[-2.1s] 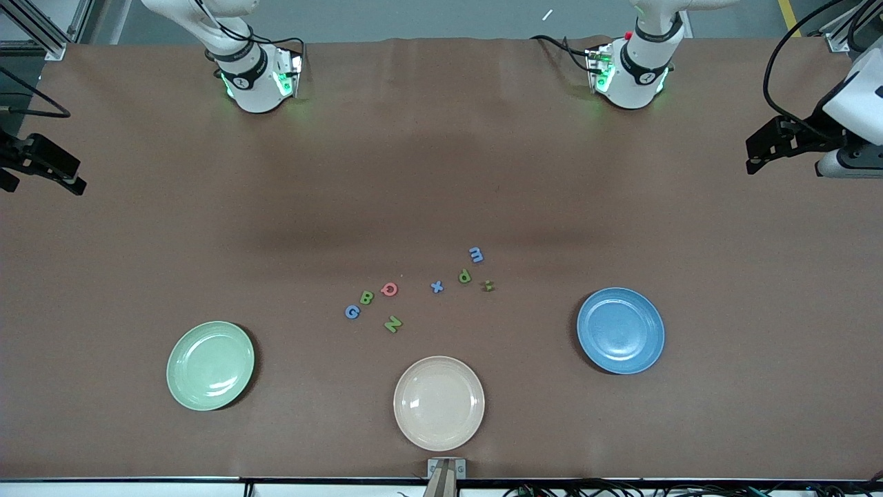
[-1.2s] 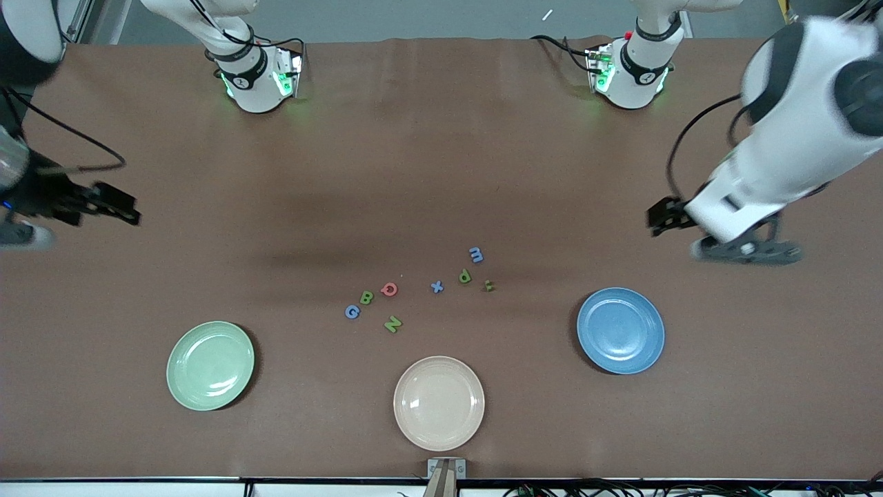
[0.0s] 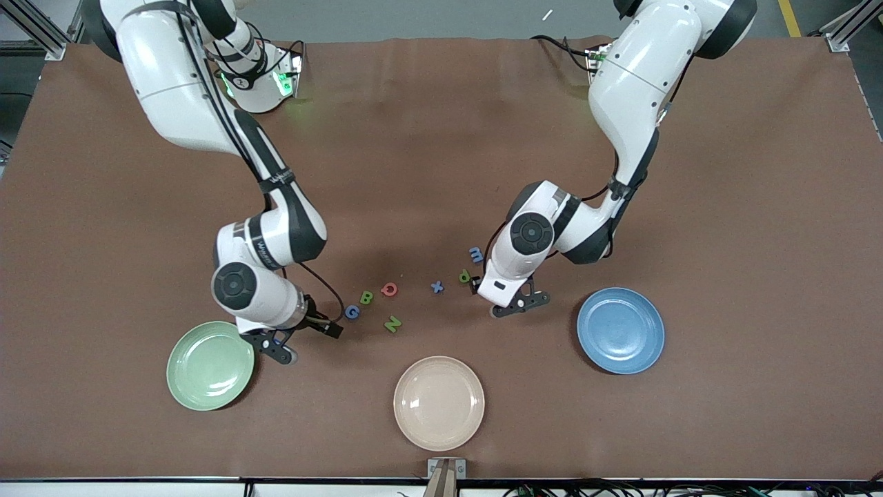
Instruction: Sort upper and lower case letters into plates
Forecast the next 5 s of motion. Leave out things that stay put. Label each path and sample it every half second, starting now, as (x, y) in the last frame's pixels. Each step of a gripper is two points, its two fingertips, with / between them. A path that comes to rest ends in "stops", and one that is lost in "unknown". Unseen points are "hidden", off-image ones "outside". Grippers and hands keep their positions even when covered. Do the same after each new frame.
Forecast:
blue letter G: (352, 312) (352, 312) hidden hidden hidden hidden hidden (214, 363) stops
robot's left gripper: (480, 291)/(507, 283) (487, 288)/(499, 284) (529, 298)/(533, 297) (625, 320)/(630, 319) (596, 313)/(623, 300) (504, 280)/(536, 262) (459, 256)/(486, 240) (466, 255)/(486, 243) (478, 259)/(486, 253) (544, 305)/(551, 297) (605, 323)/(613, 315)
robot's right gripper: (305, 311)/(336, 329) (326, 306)/(356, 321) (333, 306)/(359, 318) (341, 307)/(359, 315) (344, 310)/(355, 316) (290, 333)/(305, 336) (194, 353)/(210, 352) (199, 360)/(231, 359) (295, 324)/(333, 331) (349, 296)/(381, 307) (356, 293)/(375, 300)

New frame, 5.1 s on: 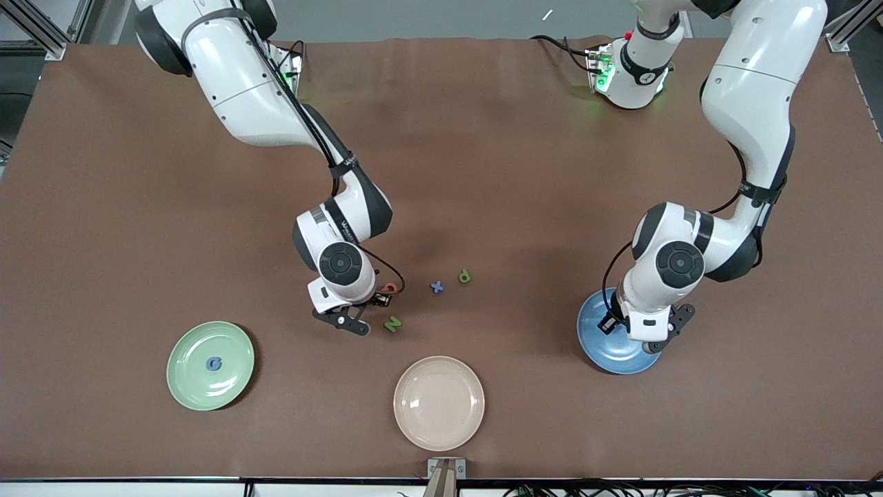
robot's left gripper: (606, 324)/(615, 314) (537, 304)/(567, 282) (458, 275)/(484, 262) (456, 271)/(477, 260) (458, 277)/(478, 267) (464, 275)/(473, 271) (468, 275)/(472, 274) (524, 307)/(527, 305) (592, 319)/(595, 316) (604, 327)/(623, 307) (503, 304)/(532, 281)
robot's right gripper: (357, 293)/(375, 300) (358, 298)/(368, 301) (267, 330)/(279, 332) (189, 352)/(203, 352) (218, 347)/(255, 347) (303, 318)/(337, 327) (366, 291)/(397, 303) (374, 284)/(399, 294) (379, 289)/(392, 294) (319, 317)/(332, 320) (214, 343)/(230, 343)

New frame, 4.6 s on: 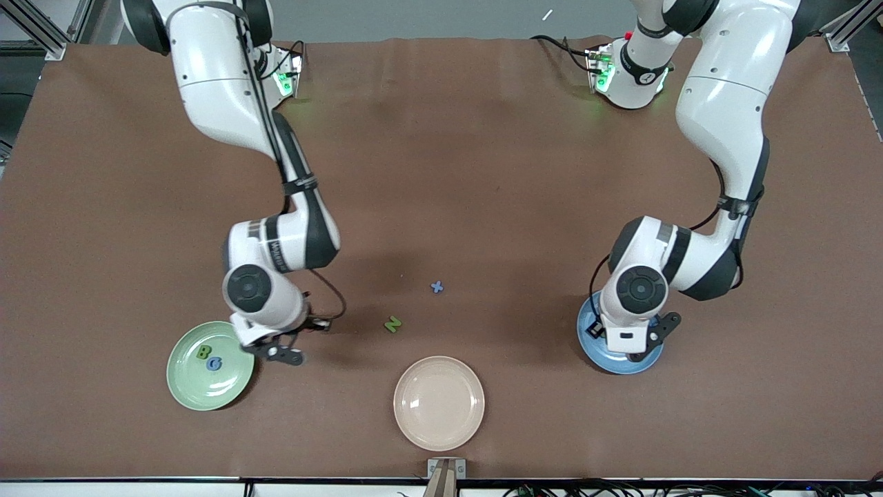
blue letter x: (436, 286) hidden hidden hidden hidden hidden hidden hidden (618, 309) stops
robot's left gripper: (595, 327)/(618, 304) (487, 299)/(517, 278) (432, 290)/(455, 278) (427, 292)/(447, 283) (435, 290)/(444, 286) (478, 314)/(487, 307) (587, 322)/(597, 316) (615, 316)/(630, 305) (642, 310)/(683, 289) (702, 248)/(756, 227) (741, 185)/(800, 175)
robot's right gripper: (300, 323)/(314, 327) (200, 348)/(217, 347) (202, 353)/(241, 352) (285, 334)/(319, 342) (314, 328)/(345, 342) (348, 327)/(375, 345) (375, 316)/(399, 336) (382, 319)/(396, 331) (377, 324)/(387, 332) (304, 333)/(317, 339) (206, 351)/(221, 352)

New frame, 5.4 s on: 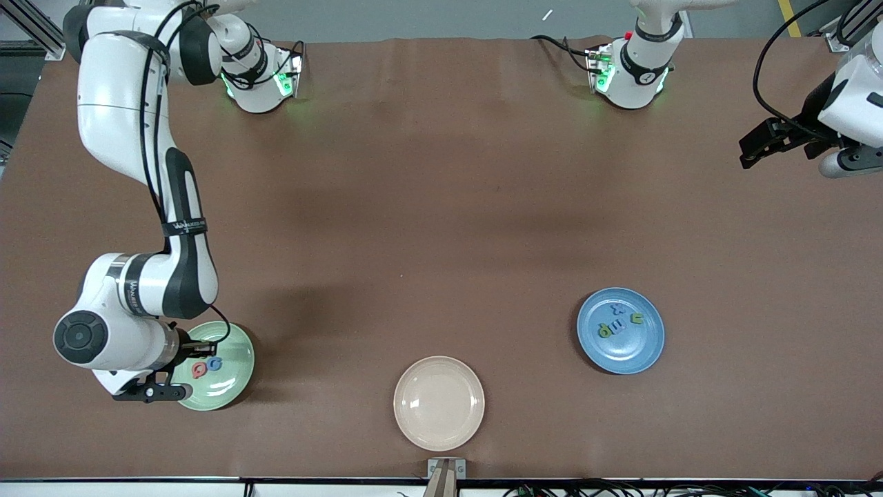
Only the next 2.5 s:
robot's left gripper: (744, 166)/(803, 156) (727, 172)/(785, 166) (710, 172)/(767, 167) stops
robot's right gripper: (194, 352)/(211, 352) (177, 355)/(219, 355) (101, 310)/(152, 311) (53, 229)/(111, 232) (19, 177)/(78, 181) (46, 176)/(102, 180)

